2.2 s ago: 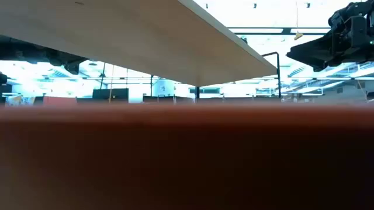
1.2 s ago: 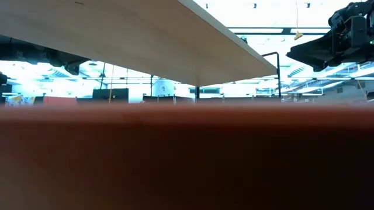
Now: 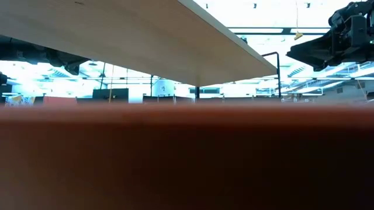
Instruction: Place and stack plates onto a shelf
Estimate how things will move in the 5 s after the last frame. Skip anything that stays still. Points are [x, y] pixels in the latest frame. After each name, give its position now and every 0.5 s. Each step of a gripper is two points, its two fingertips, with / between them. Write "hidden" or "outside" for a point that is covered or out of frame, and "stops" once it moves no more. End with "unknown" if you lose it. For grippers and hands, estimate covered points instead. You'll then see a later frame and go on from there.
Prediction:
orange plastic plate: [193, 156] [193, 156] [193, 156] [193, 156] [193, 156] [193, 156] [193, 156] [193, 156] [193, 156] [193, 156] [207, 141]
robot's right gripper: [290, 50]/[287, 55] [289, 50]/[287, 56] [288, 40]/[287, 48] outside/[289, 7] outside outside [336, 4]/[330, 51] [325, 68]/[322, 105] [311, 108]/[313, 138] [304, 118]/[310, 148] [304, 125]/[308, 143]

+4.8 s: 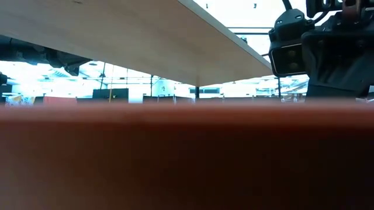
orange plastic plate: [193, 156] [229, 118] [265, 80] [275, 69] [309, 28] [334, 5] hidden hidden hidden [233, 30] [235, 36]
robot's right gripper: [304, 121]/[309, 146] [305, 129]/[307, 139] [305, 134]/[305, 135] [314, 131]/[314, 132] [349, 73]/[349, 73] outside outside outside [234, 8]/[234, 8] [229, 49]/[229, 49] [228, 56]/[228, 56]

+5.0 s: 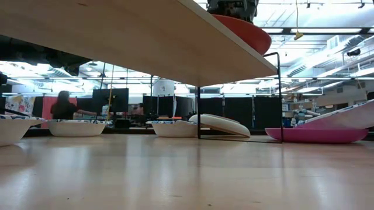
robot's left gripper: [102, 52]/[101, 51] [102, 52]/[101, 51] [102, 52]/[101, 51] [102, 52]/[101, 51] [102, 52]/[101, 51] [102, 52]/[101, 51] [102, 47]/[102, 46] [102, 45]/[102, 44] [104, 45]/[103, 41] [102, 51]/[104, 45] [106, 70]/[111, 68]
robot's right gripper: [228, 56]/[228, 56] [226, 56]/[227, 57] [226, 56]/[227, 57] [226, 54]/[228, 59] [225, 56]/[229, 63] [230, 46]/[233, 54] [246, 6]/[248, 14] [263, 17]/[263, 27] [265, 24]/[264, 34] [265, 28]/[264, 39] [265, 28]/[264, 39]

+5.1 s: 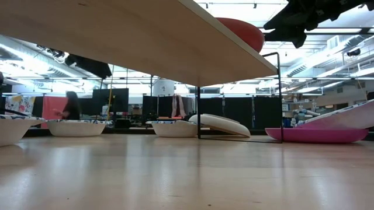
white paper bowl with blue pattern: [77, 128] [77, 128] [77, 128] [77, 128] [77, 128] [77, 125] [77, 121] [83, 109] [108, 75] hidden hidden
robot's left gripper: [106, 75]/[111, 73] [99, 99]/[105, 99] [96, 110]/[101, 111] [89, 121]/[94, 124] [89, 123]/[92, 124] [90, 123]/[91, 124] [89, 123]/[89, 123] [93, 101]/[93, 101] [125, 51]/[125, 51] [124, 13]/[124, 13] outside

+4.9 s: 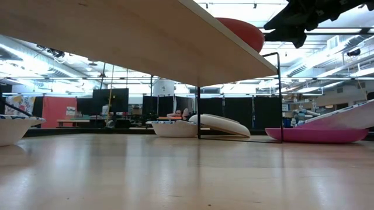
robot's left gripper: outside outside outside outside outside outside outside outside outside outside [107, 9]/[107, 1]
robot's right gripper: [265, 28]/[264, 39] [265, 28]/[264, 39] [265, 28]/[264, 39] [265, 28]/[264, 39] [265, 28]/[264, 39] [265, 28]/[264, 39] [265, 28]/[264, 39] [265, 27]/[264, 39] [266, 26]/[262, 40] [264, 50]/[268, 48] [267, 74]/[268, 69]

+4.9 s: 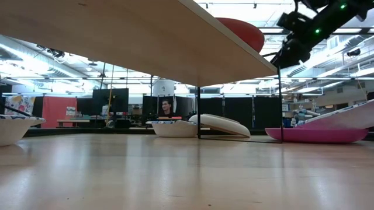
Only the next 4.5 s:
robot's left gripper: [105, 3]/outside [105, 16]/[105, 8] [106, 15]/[106, 7] [107, 13]/[108, 5] stops
robot's right gripper: [267, 71]/[270, 65] [259, 87]/[260, 80] [254, 103]/[256, 95] [246, 112]/[247, 104] [235, 121]/[234, 113] [233, 125]/[232, 115] [232, 123]/[230, 114] [228, 122]/[226, 111] stops

